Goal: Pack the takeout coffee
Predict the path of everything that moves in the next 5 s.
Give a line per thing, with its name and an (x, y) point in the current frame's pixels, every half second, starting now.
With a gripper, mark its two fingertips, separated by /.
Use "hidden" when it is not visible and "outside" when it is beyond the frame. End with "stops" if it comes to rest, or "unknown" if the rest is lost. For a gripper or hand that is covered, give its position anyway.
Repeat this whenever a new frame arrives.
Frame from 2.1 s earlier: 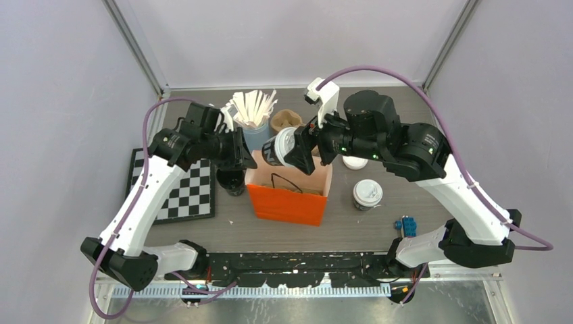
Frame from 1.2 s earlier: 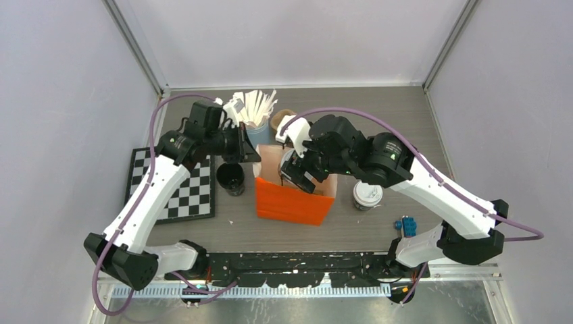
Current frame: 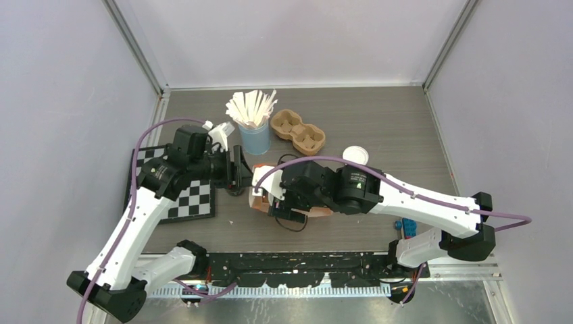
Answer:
orange paper bag: (292, 190) (291, 190) (290, 191) (288, 192) (286, 191) (286, 192) (284, 195) stops
robot's left gripper: (246, 183)/(259, 182) (252, 186)/(256, 186) (245, 191)/(256, 192) (249, 191)/(254, 191) (253, 183)/(254, 183) (251, 189)/(252, 189) (249, 191)/(251, 192) (247, 193)/(253, 195) (251, 194)/(252, 194) (251, 198)/(251, 198) (251, 199)/(251, 199)
robot's right gripper: (285, 208)/(290, 180) (288, 208)/(293, 181) (284, 206)/(289, 179) (275, 205)/(280, 178) (276, 203)/(281, 176) (284, 206)/(288, 180) (287, 206)/(290, 180) (286, 206)/(289, 181) (286, 206)/(288, 181) (277, 203)/(279, 179) (281, 204)/(282, 180)

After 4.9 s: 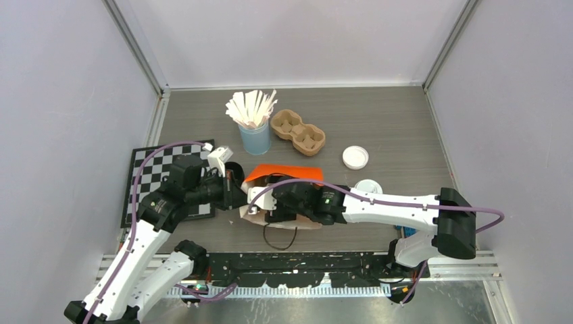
robot's right gripper: (280, 204)/(282, 180) (276, 202)/(276, 177) (275, 199)/(275, 175) (276, 196)/(277, 173) (287, 195)/(287, 170) (290, 195)/(288, 171) (294, 193)/(290, 169) (300, 196)/(295, 173) stops

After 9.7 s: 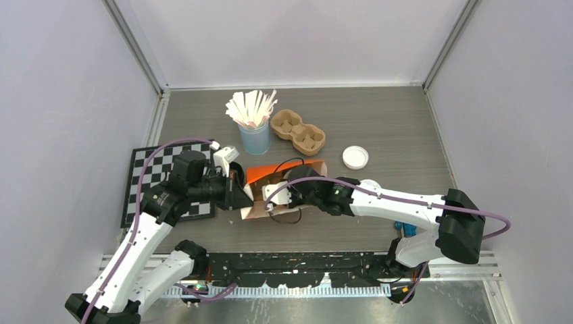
robot's left gripper: (253, 202)/(253, 202) (252, 204)/(253, 204) (252, 203)/(252, 203) (257, 195)/(257, 195) (260, 184)/(260, 184) (260, 182)/(260, 182) (258, 184)/(259, 184) (259, 185)/(259, 185) (259, 185)/(259, 185) (257, 182)/(260, 182) (251, 178)/(260, 176)
robot's right gripper: (298, 187)/(297, 179) (294, 183)/(294, 175) (300, 188)/(299, 174) (296, 196)/(296, 176) (293, 202)/(294, 181) (289, 196)/(290, 177) (288, 183)/(293, 165) (298, 178)/(303, 163) (304, 178)/(308, 164) (294, 173)/(300, 156) (290, 159)/(304, 143)

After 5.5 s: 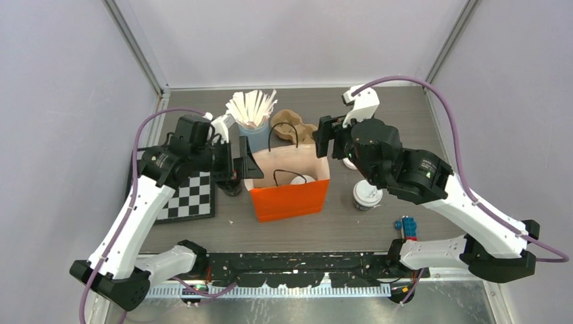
dark coffee cup with white lid: (366, 195) (366, 195) (366, 195) (366, 195) (366, 195) (366, 195) (366, 195) (372, 172) (358, 155) (339, 146) (320, 143)
robot's left gripper: (240, 177)/(263, 174) (228, 178)/(252, 178) (227, 180)/(252, 181) (227, 179)/(251, 180) (228, 179)/(251, 180) (228, 179)/(251, 180) (228, 179)/(251, 179) (230, 178)/(251, 177) (235, 176)/(248, 175) (251, 171)/(251, 171) (259, 164)/(260, 164)
robot's right gripper: (315, 132)/(342, 126) (359, 144)/(386, 155) (360, 177)/(387, 190) (358, 184)/(384, 197) (359, 184)/(384, 197) (358, 183)/(383, 196) (359, 185)/(382, 196) (363, 168)/(387, 177) (362, 125)/(389, 131) (330, 135)/(356, 130) (318, 148)/(341, 135)

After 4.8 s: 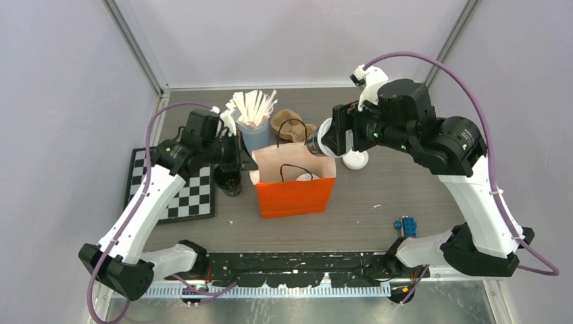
orange paper bag: (294, 180) (295, 178) (295, 176) (295, 177) (295, 178) (295, 179) (295, 179) (296, 176) (298, 173) stops
dark coffee cup with white lid: (325, 140) (309, 150) (296, 161) (292, 172) (292, 178) (291, 180) hidden hidden hidden hidden hidden
robot's left gripper: (257, 167)/(257, 167) (263, 159)/(265, 159) (255, 164)/(263, 162) (253, 163)/(261, 161) (254, 164)/(258, 162) (255, 162)/(258, 162) (258, 160)/(259, 160) (262, 160)/(262, 160) (266, 156)/(266, 156) (265, 158)/(265, 158) (260, 163)/(265, 165)
robot's right gripper: (324, 140)/(349, 129) (305, 156)/(326, 141) (293, 165)/(309, 145) (289, 179)/(301, 155) (288, 185)/(300, 160) (288, 187)/(299, 161) (288, 189)/(299, 164) (291, 186)/(302, 159) (289, 180)/(298, 154) (290, 184)/(298, 158) (293, 189)/(300, 162)

